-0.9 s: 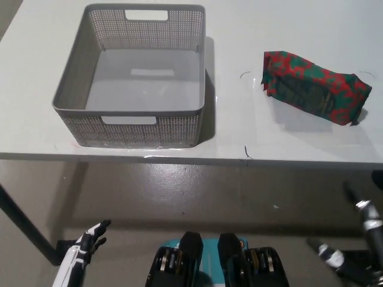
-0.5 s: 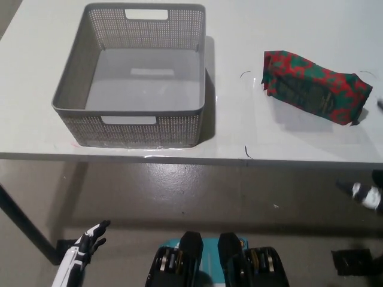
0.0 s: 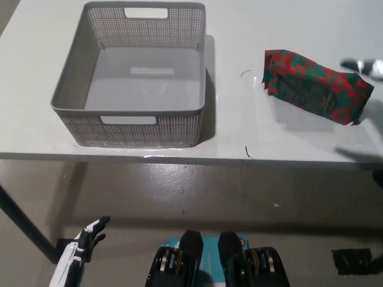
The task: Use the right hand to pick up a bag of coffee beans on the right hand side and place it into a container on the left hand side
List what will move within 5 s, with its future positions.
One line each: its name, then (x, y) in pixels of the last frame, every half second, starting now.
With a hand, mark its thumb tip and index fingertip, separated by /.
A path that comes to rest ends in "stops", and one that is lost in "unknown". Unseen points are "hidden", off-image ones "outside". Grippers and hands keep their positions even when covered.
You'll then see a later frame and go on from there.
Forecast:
red and green coffee bean bag: (318, 87) (318, 87) (318, 87) (318, 87) (323, 87) (324, 86) (324, 86) (324, 87) (326, 89) (326, 87) (326, 84)
left robot hand: (105, 236)/(109, 218) (106, 237)/(110, 220) (107, 238)/(112, 221) (108, 241)/(112, 224) (106, 247)/(110, 229) (104, 249)/(108, 231) (104, 249)/(107, 231) (101, 258)/(105, 240) (96, 260)/(99, 242) (91, 261)/(93, 242) (88, 256)/(92, 238)
right robot hand: (341, 63)/(382, 12) (321, 19)/(355, 2) (302, 36)/(331, 0) (274, 86)/(288, 48) (286, 96)/(290, 59) (311, 83)/(309, 48) (306, 68)/(308, 29) (300, 97)/(305, 65) (298, 105)/(307, 70) (305, 98)/(310, 67) (310, 90)/(312, 61)

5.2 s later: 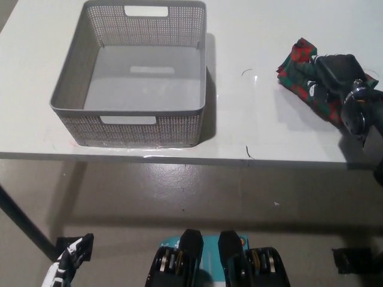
red and green coffee bean bag: (326, 84) (312, 39) (285, 0) (209, 1) (168, 34) (159, 81) (156, 82) stops
left robot hand: (88, 253)/(92, 235) (89, 251)/(92, 233) (88, 251)/(91, 232) (98, 246)/(101, 228) (107, 238)/(112, 222) (115, 232)/(121, 216) (121, 229)/(128, 214) (123, 231)/(130, 215) (120, 235)/(127, 219) (113, 238)/(119, 221) (111, 235)/(116, 219)
right robot hand: (309, 87)/(312, 60) (304, 33)/(314, 10) outside outside outside outside (259, 0)/(293, 0) (262, 97)/(290, 67) (268, 225)/(293, 170) (277, 265)/(308, 219) (284, 257)/(315, 212)

